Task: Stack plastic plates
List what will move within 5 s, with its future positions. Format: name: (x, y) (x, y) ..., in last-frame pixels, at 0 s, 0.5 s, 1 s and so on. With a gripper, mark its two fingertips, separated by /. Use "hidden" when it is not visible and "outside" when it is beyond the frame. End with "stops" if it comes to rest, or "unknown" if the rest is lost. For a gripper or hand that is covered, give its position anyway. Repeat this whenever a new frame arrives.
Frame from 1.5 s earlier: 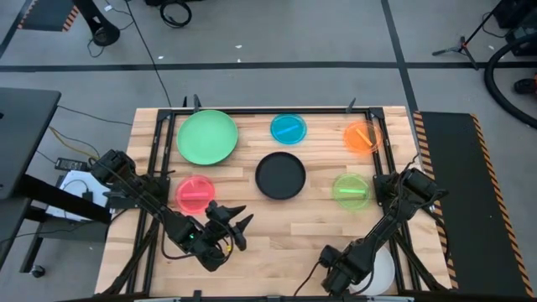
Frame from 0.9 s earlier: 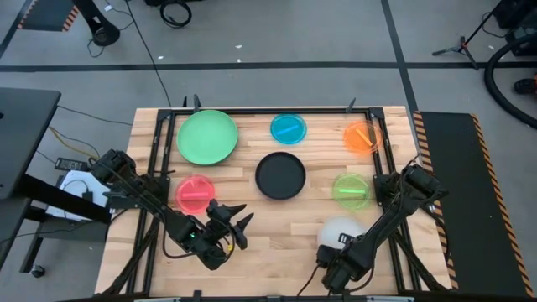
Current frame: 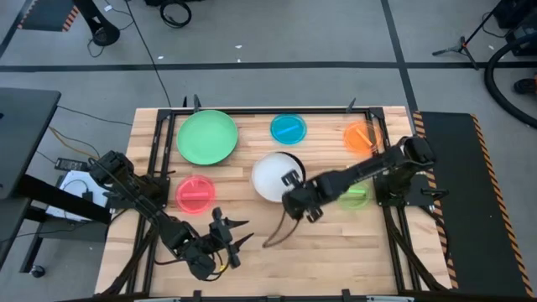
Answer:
white plate: (277, 177) (280, 177) (283, 178) (285, 178) (285, 177) (285, 177) (281, 174) (257, 154) (218, 141) (205, 136) (209, 132)
black plate: (280, 175) (282, 177) (283, 178) (285, 179) (285, 178) (285, 178) (281, 175) hidden hidden hidden (209, 133)
robot's left gripper: (249, 222)/(253, 234) (251, 215)/(256, 225) (257, 203)/(263, 213) (279, 197)/(283, 208) (283, 194)/(285, 211) (285, 194)/(286, 210) (283, 195)/(284, 200) (272, 173)/(273, 175) (228, 150)/(229, 151) (228, 143)/(230, 144) (226, 140)/(228, 141)
robot's right gripper: (293, 198)/(292, 198) (294, 192)/(294, 191) (303, 194)/(300, 189) (318, 208)/(317, 203) (326, 213)/(325, 208) (324, 220)/(323, 215) (324, 220)/(323, 215) (323, 224)/(322, 219) (323, 228)/(323, 223) (321, 226)/(320, 222) (323, 231)/(322, 226)

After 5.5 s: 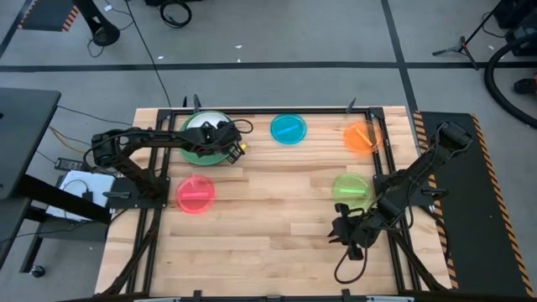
robot's left gripper: (225, 138)/(228, 142) (226, 130)/(233, 137) (252, 169)/(256, 179) (258, 195)/(261, 210) (258, 187)/(263, 202) (257, 177)/(261, 192) (257, 176)/(261, 192) (258, 180)/(261, 196) (258, 180)/(261, 196) (260, 190)/(262, 205) (271, 159)/(274, 172)
robot's right gripper: (330, 242)/(329, 237) (333, 243)/(332, 238) (327, 237)/(325, 232) (315, 217)/(313, 209) (306, 219)/(302, 204) (301, 197)/(299, 182) (299, 180)/(300, 166) (299, 180)/(300, 166) (299, 180)/(300, 166) (299, 180)/(300, 166) (289, 169)/(291, 153)

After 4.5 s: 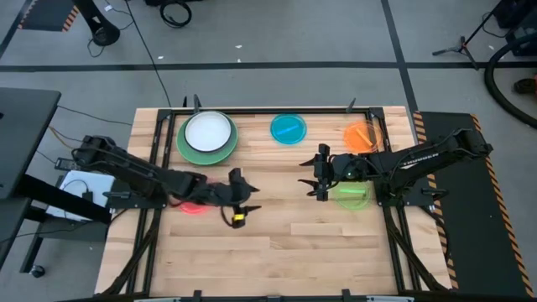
blue plate: (288, 128) (288, 128) (288, 128) (288, 128) (288, 128) (288, 128) (289, 127) (286, 127) (272, 141) (266, 156) (263, 157)
robot's left gripper: (260, 190)/(262, 205) (271, 159)/(274, 172) (272, 138)/(275, 147) (272, 137)/(272, 147) (263, 139)/(265, 148) (246, 155)/(247, 166) (230, 161)/(231, 172) (236, 150)/(237, 161) (248, 149)/(248, 162) (262, 155)/(260, 170) (260, 162)/(259, 167)
robot's right gripper: (299, 180)/(300, 166) (289, 169)/(291, 153) (290, 166)/(294, 153) (291, 174)/(293, 162) (300, 167)/(303, 155) (295, 149)/(296, 138) (288, 144)/(288, 138) (287, 139)/(287, 139) (275, 155)/(275, 155) (273, 173)/(273, 173) (271, 171)/(271, 171)

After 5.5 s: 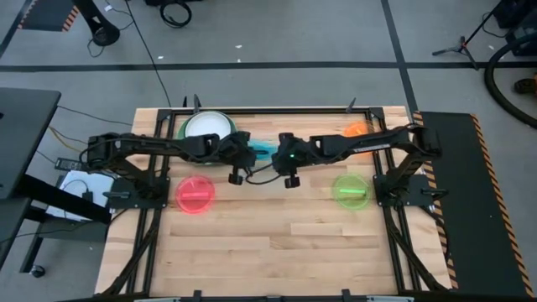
blue plate: (259, 152) (216, 122) (207, 127) (205, 130) stops
robot's left gripper: (255, 158)/(255, 159) (221, 129)/(221, 129) (210, 132)/(210, 132) (212, 143)/(212, 143) (208, 139)/(212, 146) (213, 127)/(219, 136) (224, 121)/(232, 134) (251, 142)/(250, 162) (260, 153)/(261, 168) (257, 166)/(258, 178) (255, 185)/(256, 197)
robot's right gripper: (274, 170)/(273, 161) (287, 167)/(287, 151) (286, 174)/(286, 159) (289, 171)/(291, 156) (293, 166)/(295, 151) (301, 165)/(303, 150) (316, 152)/(324, 140) (320, 144)/(329, 134) (321, 143)/(331, 132) (307, 144)/(317, 132) (301, 145)/(310, 132)

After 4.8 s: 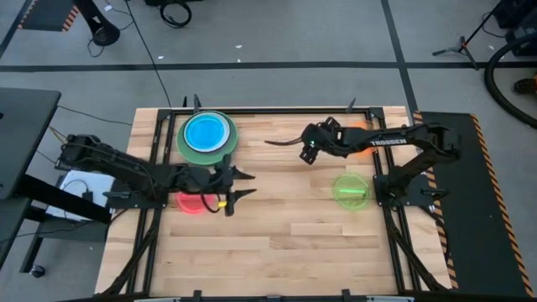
orange plate: (362, 137) (362, 137) (362, 137) (362, 137) (362, 137) (362, 137) (362, 137) (363, 137) (363, 136) (358, 132) (338, 137)
robot's left gripper: (256, 179)/(256, 190) (254, 193)/(253, 204) (254, 190)/(254, 201) (251, 197)/(251, 210) (252, 184)/(254, 196) (257, 170)/(258, 183) (251, 164)/(253, 177) (223, 181)/(221, 196) (209, 199)/(207, 214) (206, 186)/(206, 200) (228, 171)/(232, 185)
robot's right gripper: (305, 143)/(315, 132) (307, 151)/(314, 138) (330, 146)/(339, 137) (327, 140)/(336, 132) (328, 145)/(335, 137) (331, 140)/(339, 132) (338, 147)/(347, 139) (350, 154)/(356, 149) (362, 155)/(364, 148) (365, 148)/(365, 146) (348, 141)/(348, 140)

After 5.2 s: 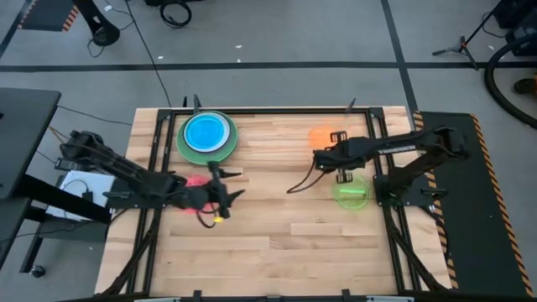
orange plate: (327, 141) (300, 180) (295, 187) (298, 186) (289, 183) (285, 191) (254, 173) (223, 156) (206, 141) (204, 134) (204, 133)
robot's left gripper: (241, 174)/(245, 190) (271, 183)/(271, 198) (284, 189)/(280, 205) (289, 178)/(286, 193) (289, 176)/(287, 189) (283, 192)/(283, 193) (272, 188)/(272, 189) (227, 156)/(228, 156) (214, 138)/(214, 138) (212, 132)/(213, 132) (209, 124)/(212, 128)
robot's right gripper: (337, 156)/(337, 156) (311, 195)/(311, 195) (309, 202)/(309, 202) (315, 200)/(315, 199) (300, 194)/(300, 194) (297, 196)/(295, 191) (298, 198)/(298, 186) (290, 199)/(291, 190) (293, 202)/(293, 192) (294, 205)/(295, 195) (296, 207)/(296, 196)

